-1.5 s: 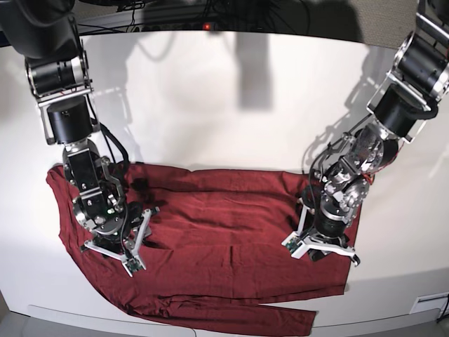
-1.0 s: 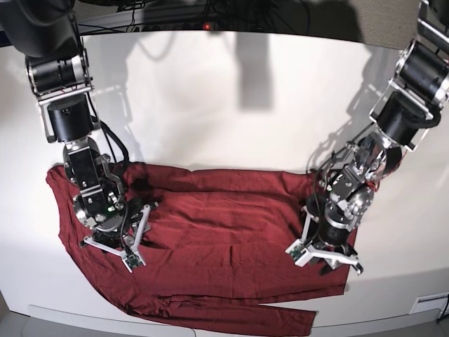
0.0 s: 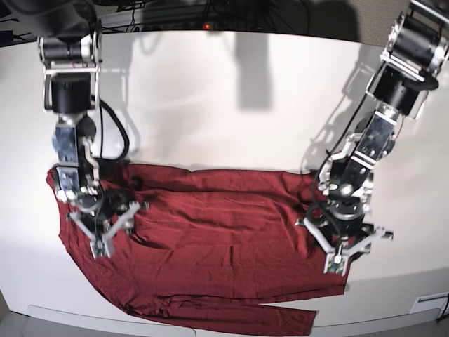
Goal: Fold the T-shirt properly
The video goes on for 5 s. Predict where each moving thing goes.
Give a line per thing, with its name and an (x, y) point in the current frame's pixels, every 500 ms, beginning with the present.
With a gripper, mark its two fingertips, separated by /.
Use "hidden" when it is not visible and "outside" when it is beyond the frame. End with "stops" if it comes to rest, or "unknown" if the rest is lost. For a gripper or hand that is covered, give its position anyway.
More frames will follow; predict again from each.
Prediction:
dark red long-sleeved T-shirt: (204, 238) (204, 238) (204, 238) (204, 238) (204, 238) (204, 236) (202, 227) (199, 211) (198, 197) (198, 193) (198, 193)
robot's left gripper: (345, 260)/(330, 257) (348, 208)/(333, 209) (334, 208)/(319, 207) (335, 188)/(320, 187) (336, 197)/(321, 195) (330, 190)/(316, 189) (341, 169)/(327, 167) (344, 144)/(330, 141) (344, 116)/(330, 112) (340, 167)/(324, 163) (338, 158)/(322, 154)
robot's right gripper: (139, 234)/(122, 237) (138, 208)/(122, 212) (138, 222)/(121, 226) (139, 196)/(123, 199) (139, 188)/(123, 192) (138, 184)/(122, 188) (132, 164)/(116, 170) (137, 124)/(121, 131) (133, 103)/(117, 110) (128, 104)/(112, 111) (128, 105)/(112, 111)

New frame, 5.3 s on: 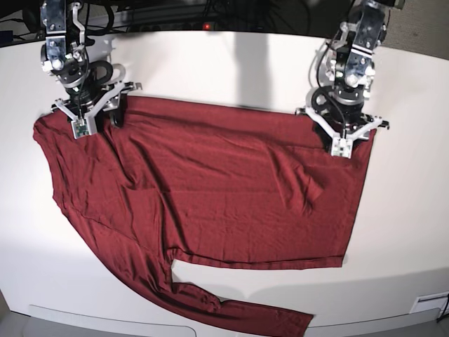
dark red long-sleeved T-shirt: (198, 193) (197, 180) (194, 165) (195, 156) (196, 149) (196, 144) stops
robot's left gripper: (335, 143)/(320, 139) (335, 116)/(320, 112) (333, 87)/(319, 83) (333, 73)/(319, 69) (331, 48)/(317, 43) (332, 55)/(317, 50) (332, 56)/(317, 51) (335, 66)/(320, 61) (338, 63)/(323, 58) (354, 95)/(337, 91) (361, 103)/(333, 97)
robot's right gripper: (129, 105)/(113, 111) (129, 88)/(113, 96) (103, 77)/(86, 84) (104, 77)/(88, 84) (105, 75)/(89, 82) (104, 70)/(87, 77) (105, 73)/(88, 80) (105, 96)/(88, 102) (107, 97)/(89, 104) (108, 115)/(90, 122) (108, 109)/(90, 116)

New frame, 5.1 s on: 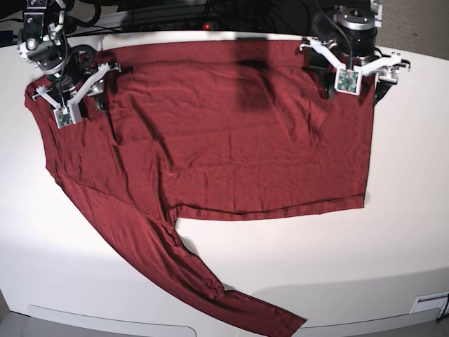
robot's left gripper: (365, 104)/(329, 96) (365, 105)/(329, 97) (366, 129)/(328, 121) (375, 185)/(335, 179) (389, 246)/(346, 243) (376, 272)/(334, 264) (357, 270)/(327, 255) (377, 230)/(354, 220) (379, 213)/(357, 206) (373, 209)/(352, 206) (369, 198)/(349, 197)
robot's right gripper: (108, 109)/(90, 116) (123, 107)/(92, 117) (127, 137)/(95, 145) (141, 204)/(109, 209) (140, 280)/(108, 281) (190, 278)/(154, 291) (211, 285)/(174, 302) (200, 263)/(165, 280) (201, 247)/(168, 264) (206, 226)/(174, 242) (207, 205)/(174, 224)

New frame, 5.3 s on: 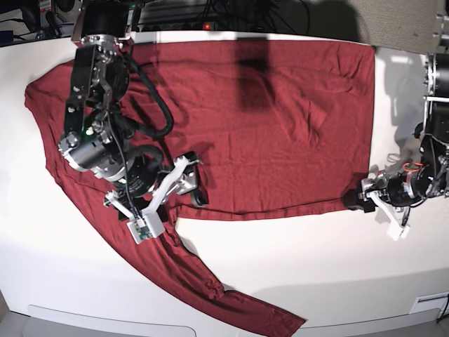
robot's left gripper: (362, 198)/(342, 198) (342, 203)/(322, 201) (356, 204)/(335, 201) (348, 198)/(329, 198) (346, 205)/(333, 206) (349, 209)/(338, 208) (336, 199)/(325, 197) (339, 204)/(328, 203) (347, 208)/(337, 207) (343, 207)/(343, 207) (338, 222)/(337, 221)
robot's right gripper: (208, 204)/(174, 224) (207, 204)/(174, 224) (207, 202)/(174, 222) (207, 201)/(173, 221) (207, 201)/(173, 220) (206, 201)/(173, 220) (206, 199)/(173, 218) (206, 198)/(173, 218) (205, 184)/(173, 204) (209, 186)/(176, 205) (193, 207)/(158, 225)

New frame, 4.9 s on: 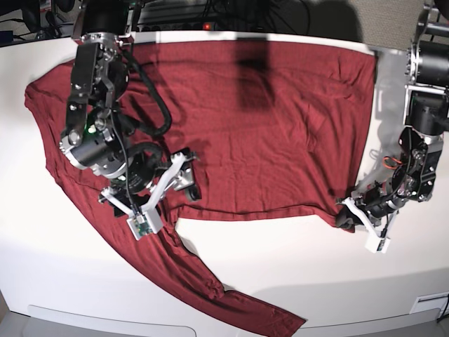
dark red long-sleeved T-shirt: (196, 146) (196, 146) (196, 146) (197, 146) (196, 146) (197, 145) (194, 138) (191, 135) (189, 132) stops
robot's left gripper: (338, 222)/(337, 222) (338, 217)/(337, 217) (337, 214)/(337, 213) (337, 214)/(337, 213) (337, 211)/(337, 211) (343, 216)/(343, 216) (342, 186)/(342, 186) (357, 167)/(356, 166) (352, 139)/(352, 139) (348, 123)/(348, 123) (350, 111)/(343, 107)
robot's right gripper: (201, 199)/(168, 219) (187, 231)/(157, 241) (187, 220)/(159, 226) (173, 220)/(171, 220) (163, 219)/(161, 219) (162, 216)/(161, 216) (162, 202)/(160, 203) (148, 179)/(146, 180) (150, 151)/(148, 152) (148, 137)/(147, 138) (149, 126)/(139, 132)

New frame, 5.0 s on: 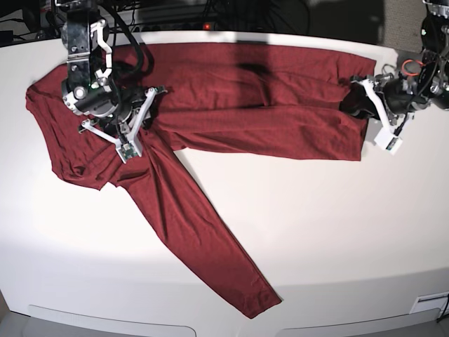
dark red long-sleeved T-shirt: (187, 128) (187, 128) (187, 128) (187, 128) (187, 128) (188, 131) (199, 138) stops
robot's left gripper: (350, 111)/(343, 107) (345, 146)/(337, 140) (359, 150)/(350, 146) (365, 133)/(348, 125) (358, 166)/(340, 158) (349, 149)/(333, 145) (364, 157)/(349, 154) (370, 185)/(352, 179) (402, 165)/(389, 154) (365, 132)/(356, 119) (371, 132)/(363, 120)
robot's right gripper: (149, 126)/(139, 132) (155, 125)/(128, 143) (168, 136)/(139, 153) (180, 127)/(153, 149) (160, 149)/(130, 164) (166, 162)/(138, 170) (171, 171)/(144, 180) (177, 182)/(150, 195) (182, 174)/(156, 187) stops

